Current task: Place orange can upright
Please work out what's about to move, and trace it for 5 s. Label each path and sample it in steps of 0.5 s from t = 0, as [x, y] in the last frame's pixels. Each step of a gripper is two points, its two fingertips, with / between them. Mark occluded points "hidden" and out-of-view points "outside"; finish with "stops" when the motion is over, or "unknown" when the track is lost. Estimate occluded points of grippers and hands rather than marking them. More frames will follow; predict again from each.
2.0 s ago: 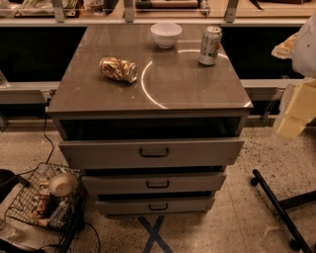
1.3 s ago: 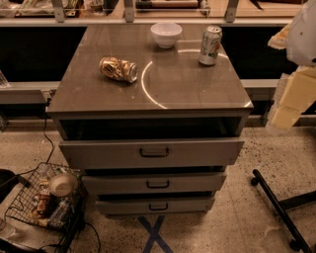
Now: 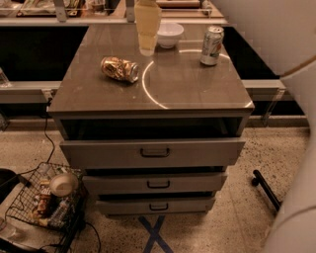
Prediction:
robot gripper: [147, 54]/[154, 7] [142, 53]/[149, 7] [131, 61]/[139, 17] [119, 70]/[131, 28] [111, 76]/[128, 36] [110, 79]/[130, 41] [109, 83]/[133, 46] [110, 85]/[137, 51] [115, 84]/[133, 58] [118, 82]/[126, 63] [117, 81]/[124, 63]

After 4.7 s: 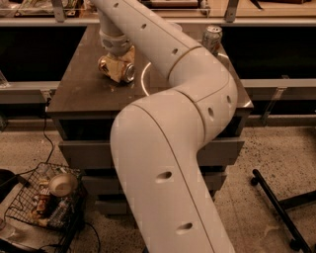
orange can: [117, 69] [115, 68] [118, 60] [122, 48] [128, 44] [134, 48] [135, 56] [134, 57] [132, 47] [133, 46] [134, 51]
robot gripper: [118, 81]/[124, 63] [117, 81]/[123, 63] [118, 73]/[125, 56] [121, 62]/[129, 46] [125, 58]/[134, 43] [130, 62]/[139, 48] [129, 70]/[140, 57] [126, 71]/[139, 58] [123, 62]/[138, 50] [124, 61]/[138, 49] [125, 65]/[140, 53]

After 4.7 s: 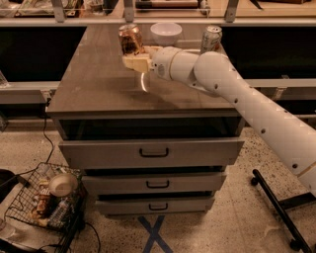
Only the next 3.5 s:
orange can: [133, 46] [134, 53] [136, 60] [138, 66] [140, 69] [142, 71] [143, 71] [145, 72]
robot gripper: [124, 61]/[138, 49] [125, 67]/[140, 56] [127, 74]/[142, 62] [128, 79]/[144, 67] [129, 81]/[146, 70] [129, 83]/[150, 71] [128, 86]/[155, 70] [126, 88]/[161, 69]

